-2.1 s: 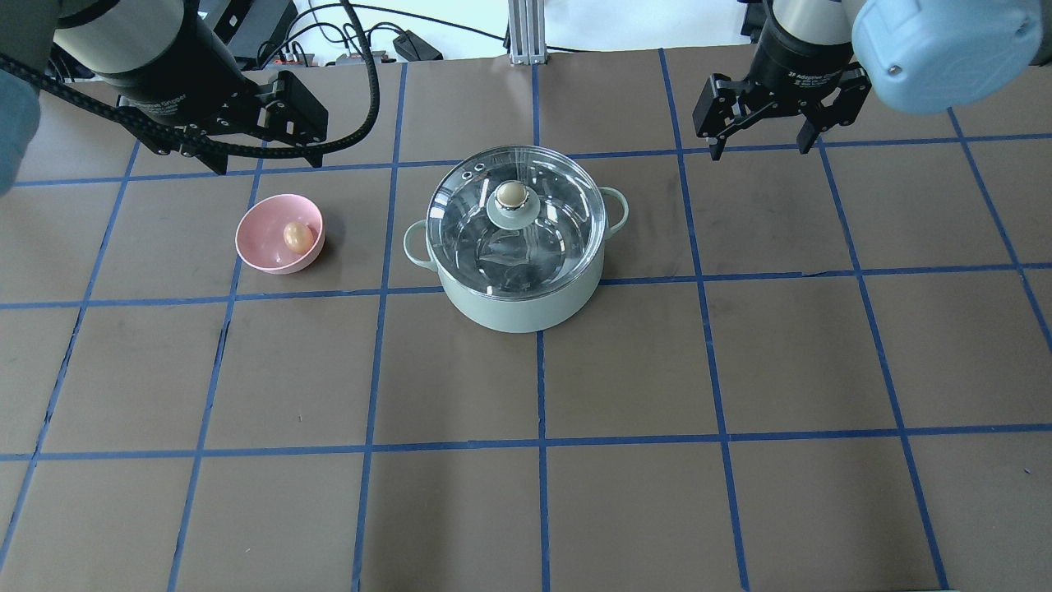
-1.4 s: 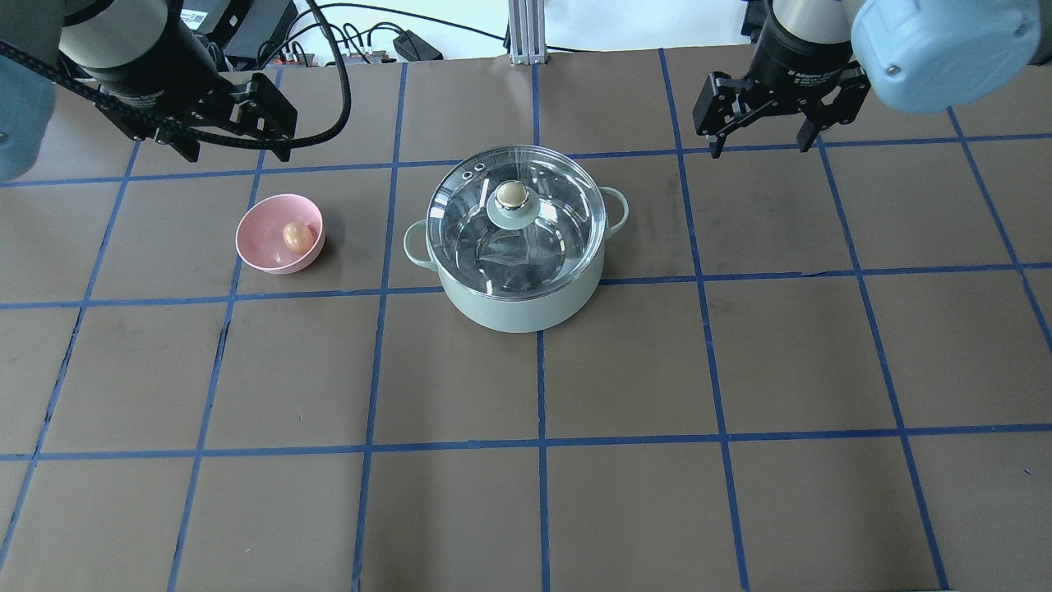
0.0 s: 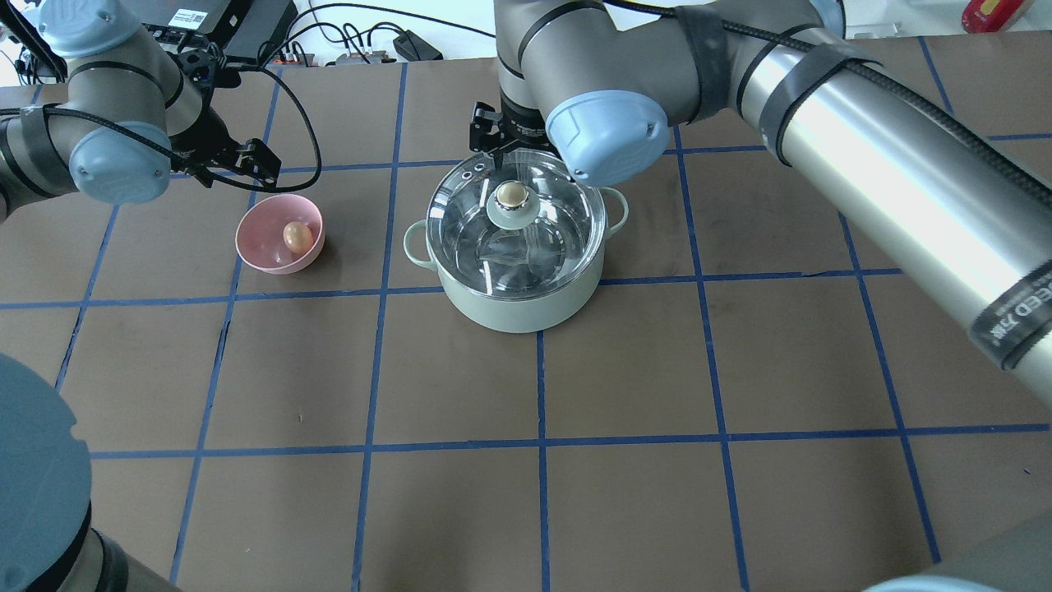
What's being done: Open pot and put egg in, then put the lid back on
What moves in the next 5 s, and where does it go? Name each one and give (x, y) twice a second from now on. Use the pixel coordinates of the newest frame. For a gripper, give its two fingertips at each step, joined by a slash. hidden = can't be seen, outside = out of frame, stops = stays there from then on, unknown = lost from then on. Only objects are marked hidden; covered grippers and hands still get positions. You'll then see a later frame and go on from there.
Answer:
glass pot lid: (515, 222) (515, 222) (515, 222) (521, 220) (568, 196) (653, 166) (740, 140) (741, 140) (745, 141) stops
robot's left gripper: (215, 183)/(273, 187) (231, 188)/(286, 191) (246, 211)/(299, 212) (254, 223)/(306, 221) (259, 235)/(311, 230) (263, 243)/(314, 237) (268, 246)/(317, 240) (274, 246)/(313, 242) (281, 247)/(308, 244) stops
robot's right gripper: (492, 172)/(559, 184) (478, 191)/(544, 199) (480, 197)/(543, 205) (494, 203)/(529, 207) (517, 185)/(553, 187) (643, 131)/(684, 132) (718, 116)/(759, 116) (722, 117)/(762, 116) stops

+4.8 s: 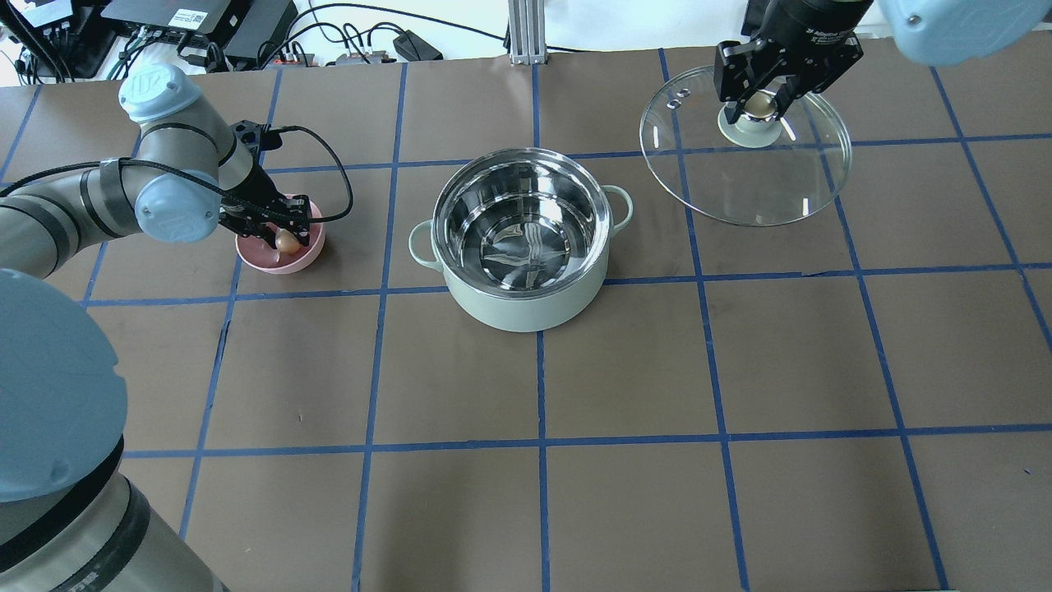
brown egg: (286, 240) (276, 223) (266, 206) (342, 188) (467, 204) (488, 211) (508, 224) (515, 232) (518, 238) stops
robot's left gripper: (280, 244)/(306, 241) (271, 236)/(298, 233) (255, 206)/(285, 203) (339, 186)/(373, 184) (447, 208)/(481, 205) (482, 220)/(515, 215) (499, 231)/(530, 227) (503, 234)/(533, 229) (505, 241)/(534, 236) (496, 243)/(541, 236) (489, 233)/(544, 225)

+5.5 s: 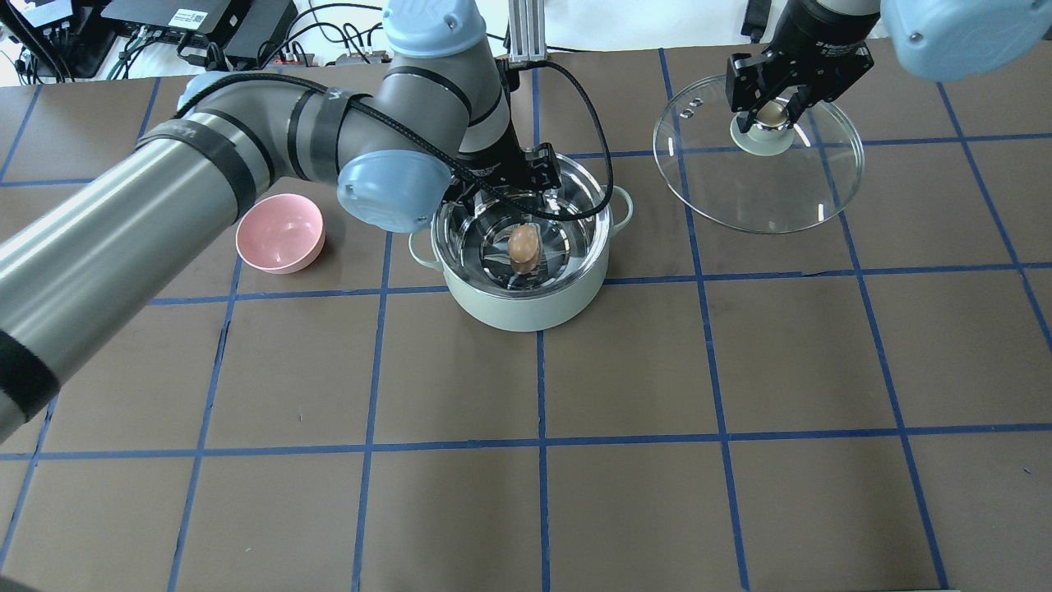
glass pot lid: (759, 155) (682, 150) (615, 169) (526, 212) (521, 217) stops
robot's left gripper: (452, 187)/(519, 177) (322, 159)/(394, 154) (245, 157)/(326, 158) (244, 165)/(326, 167) (248, 173)/(330, 175) stops
robot's right gripper: (736, 132)/(775, 129) (684, 127)/(723, 126) (584, 150)/(622, 150) (511, 178)/(548, 178) (497, 191)/(534, 191) (498, 199)/(534, 198) stops

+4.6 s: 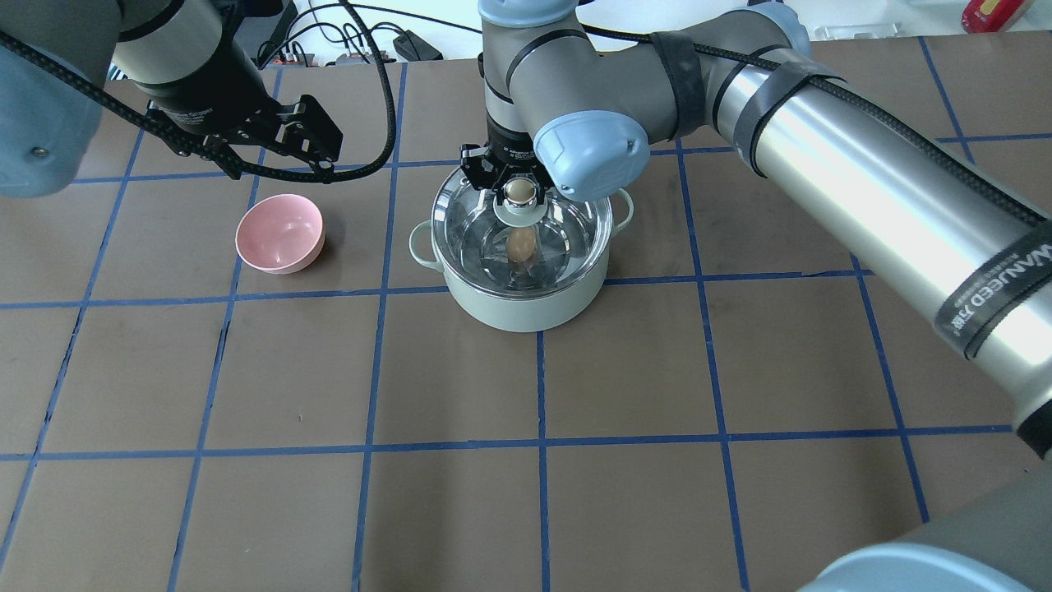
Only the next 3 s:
robot's right gripper: (498, 202)/(533, 202) (498, 201)/(533, 201) (490, 195)/(543, 194) (509, 182)/(579, 182) (662, 129)/(742, 135) (749, 102)/(836, 108) (752, 108)/(840, 113)

